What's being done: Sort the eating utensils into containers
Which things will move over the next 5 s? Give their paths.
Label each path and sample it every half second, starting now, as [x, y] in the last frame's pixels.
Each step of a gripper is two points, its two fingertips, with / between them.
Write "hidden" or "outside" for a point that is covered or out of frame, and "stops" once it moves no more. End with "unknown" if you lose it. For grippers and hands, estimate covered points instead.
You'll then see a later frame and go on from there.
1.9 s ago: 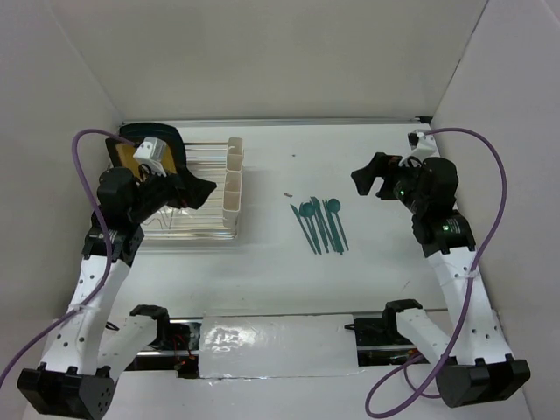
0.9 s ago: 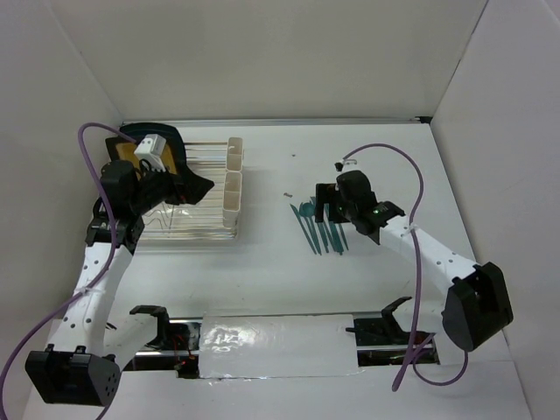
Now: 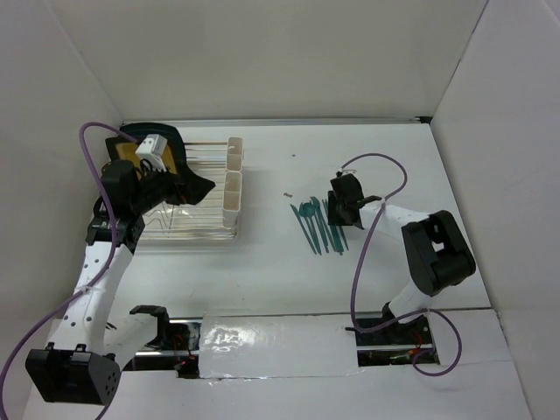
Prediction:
teal spoon: [339, 223] [339, 220] [338, 220] [326, 200] [285, 128] [252, 111] [227, 107] [227, 118] [227, 127] [231, 137] [239, 137]
robot's right gripper: [333, 220]/[345, 219] [341, 213]/[342, 213] [337, 214]/[340, 214] [331, 215]/[332, 215] [284, 118]/[285, 118] [234, 122]/[234, 121] [221, 103]/[222, 103] [222, 116]/[222, 115] [224, 131]/[224, 130] [226, 137]/[228, 135] [230, 124]/[244, 111]

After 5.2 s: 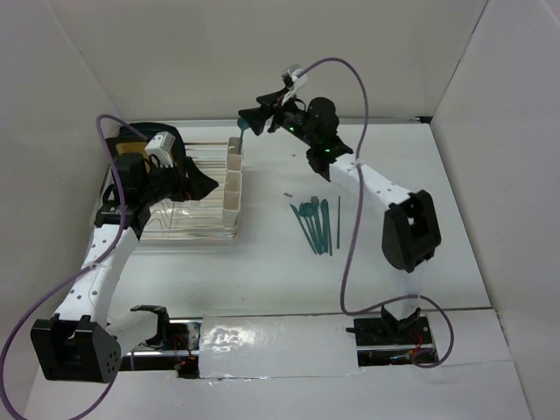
teal chopstick: [339, 222] [339, 222] [339, 222] [339, 221] [339, 219] [329, 192] [285, 129] [239, 124] [227, 133] [230, 141] [236, 149]
robot's right gripper: [239, 112]/[256, 100] [310, 160]/[334, 158] [333, 206]/[347, 208] [339, 221]/[346, 222] [342, 210]/[342, 210] [334, 194]/[334, 194] [282, 124]/[282, 124] [231, 112]/[231, 112] [225, 125]/[225, 125] [229, 142]/[229, 142] [231, 141]/[246, 127]

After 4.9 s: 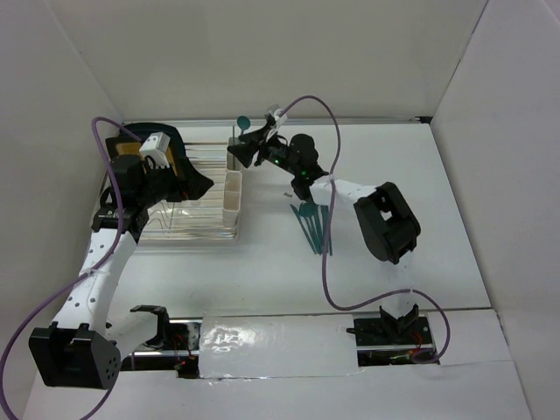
teal chopstick: [329, 229] [329, 229] [329, 229] [329, 229] [329, 229] [331, 228] [331, 217] [320, 178] [278, 142] [241, 125] [233, 125]
robot's right gripper: [227, 147]/[238, 136] [276, 140]/[305, 127] [320, 200]/[343, 202] [331, 224]/[342, 224] [330, 226]/[338, 227] [331, 225]/[336, 225] [332, 219]/[332, 219] [321, 170]/[321, 170] [276, 135]/[276, 135] [235, 118]/[235, 118] [233, 121]/[233, 121]

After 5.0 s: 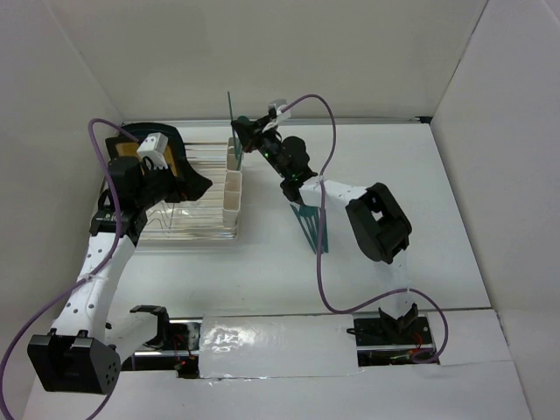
teal chopstick: [232, 125] [228, 139] [238, 147] stops
teal chopstick: [326, 227] [326, 227] [326, 227] [326, 227] [326, 227] [326, 227] [326, 227] [327, 226] [329, 224] [324, 194] [287, 128]
robot's right gripper: [233, 121]/[233, 121] [228, 137]/[228, 137] [230, 146]/[241, 142] [242, 113]/[271, 106] [319, 199]/[341, 201] [331, 214]/[343, 216] [325, 216]/[334, 217] [326, 216]/[332, 217] [328, 214]/[330, 214] [328, 204]/[328, 204] [294, 98]/[294, 98]

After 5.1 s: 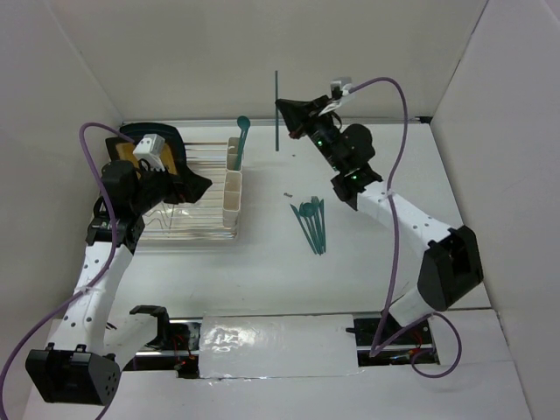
teal chopstick: [277, 111] [227, 151] [198, 185] [193, 198] stops
robot's right gripper: [277, 100]/[277, 100] [240, 113]/[240, 113] [233, 123]/[233, 123] [233, 118]/[233, 118] [255, 133]/[271, 128] [319, 186]/[345, 189] [329, 221]/[345, 222] [325, 218]/[338, 218] [323, 217]/[334, 217] [328, 215]/[331, 215] [326, 217]/[326, 217]

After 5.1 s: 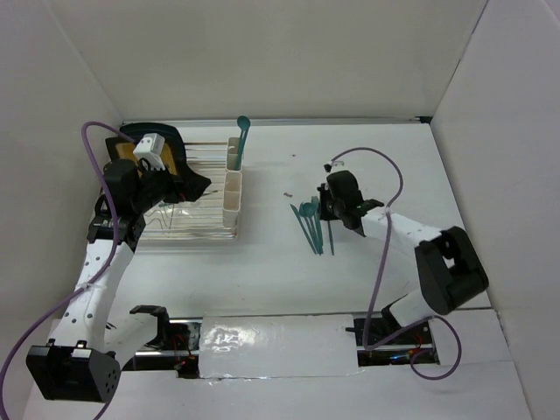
teal knife: [330, 228] [330, 228] [330, 228] [330, 228] [331, 228] [328, 229] [313, 214] [298, 197] [294, 193] [288, 195] [281, 198]
robot's left gripper: [185, 178]/[209, 179] [184, 178]/[209, 179] [185, 178]/[209, 179] [185, 178]/[209, 179] [185, 178]/[209, 179] [185, 178]/[209, 179] [202, 181]/[221, 188] [243, 182]/[255, 190] [271, 176]/[290, 181] [287, 173]/[300, 173] [294, 168]/[294, 168]
robot's right gripper: [319, 210]/[319, 210] [319, 186]/[330, 186] [326, 216]/[342, 216] [330, 227]/[339, 227] [328, 230]/[334, 230] [328, 228]/[328, 228] [316, 208]/[316, 208] [300, 202]/[300, 202] [296, 198]/[296, 198] [291, 196]/[291, 196] [291, 193]/[293, 192]

